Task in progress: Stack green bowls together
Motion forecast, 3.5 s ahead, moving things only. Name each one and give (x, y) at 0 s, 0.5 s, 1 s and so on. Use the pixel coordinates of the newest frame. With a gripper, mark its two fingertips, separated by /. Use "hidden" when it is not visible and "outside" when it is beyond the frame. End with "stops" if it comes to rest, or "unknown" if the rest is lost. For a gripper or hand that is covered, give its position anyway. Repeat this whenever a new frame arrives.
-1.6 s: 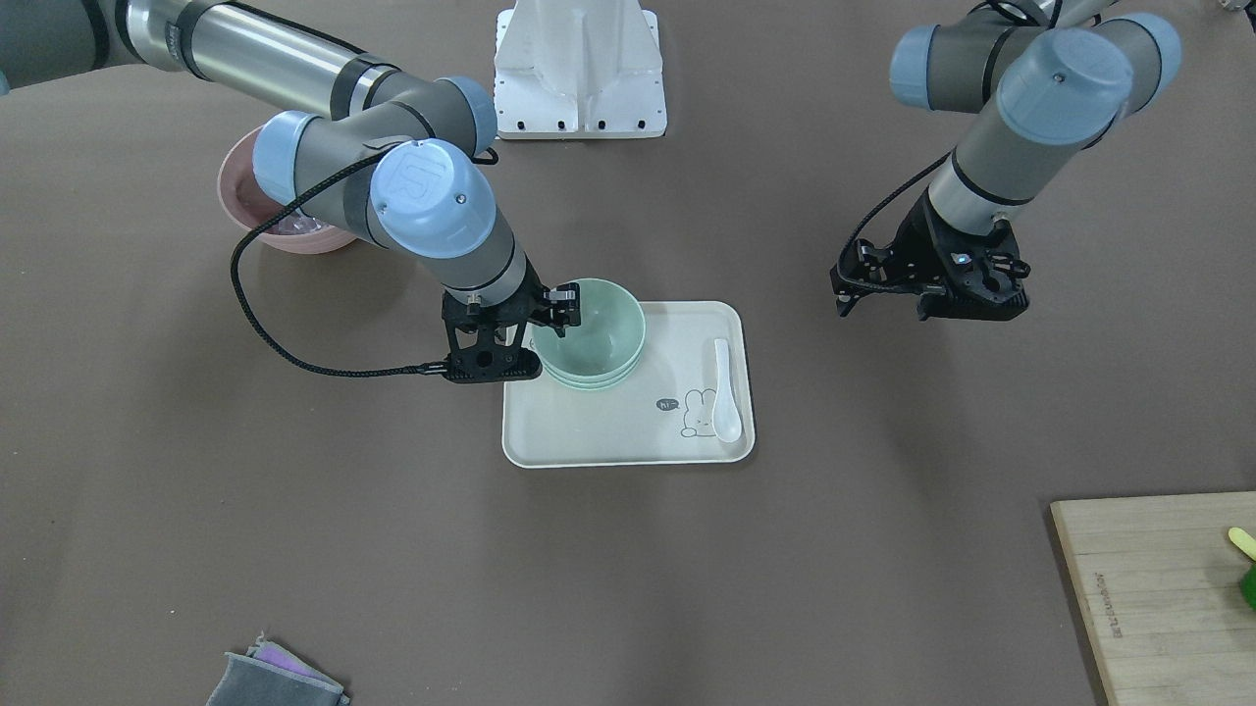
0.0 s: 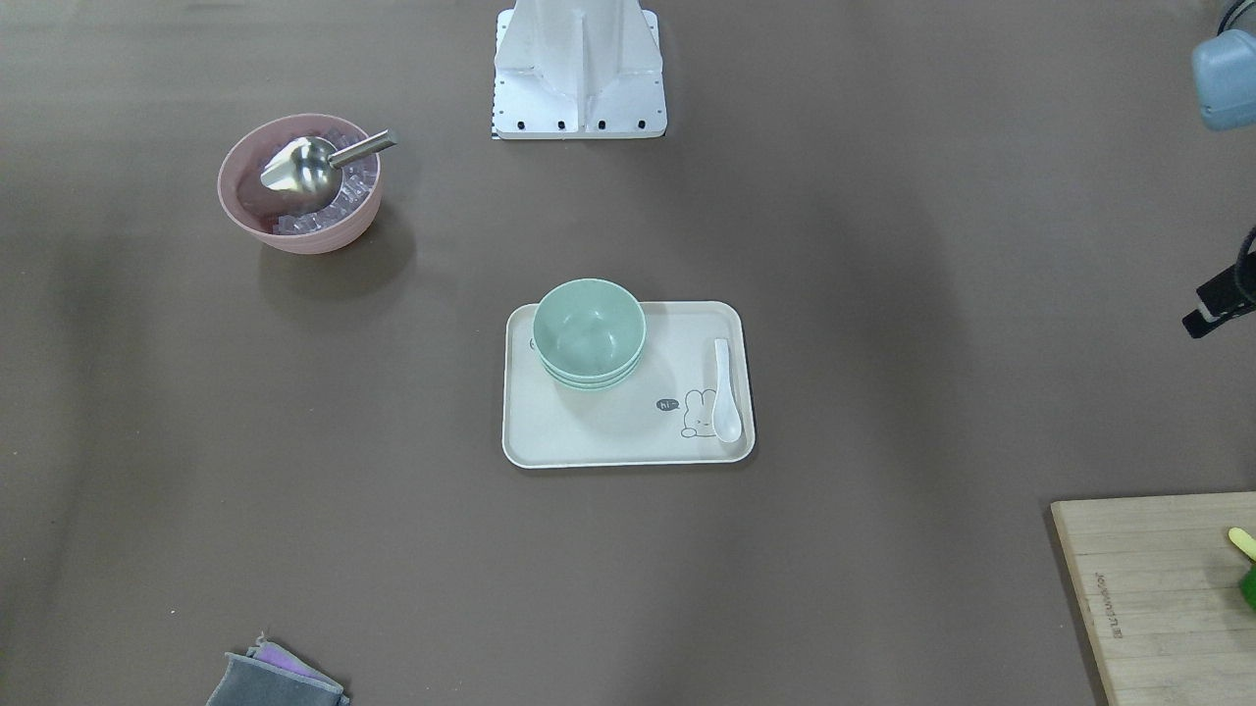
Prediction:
robot's left gripper: outside/(1191, 330) outside outside outside stops

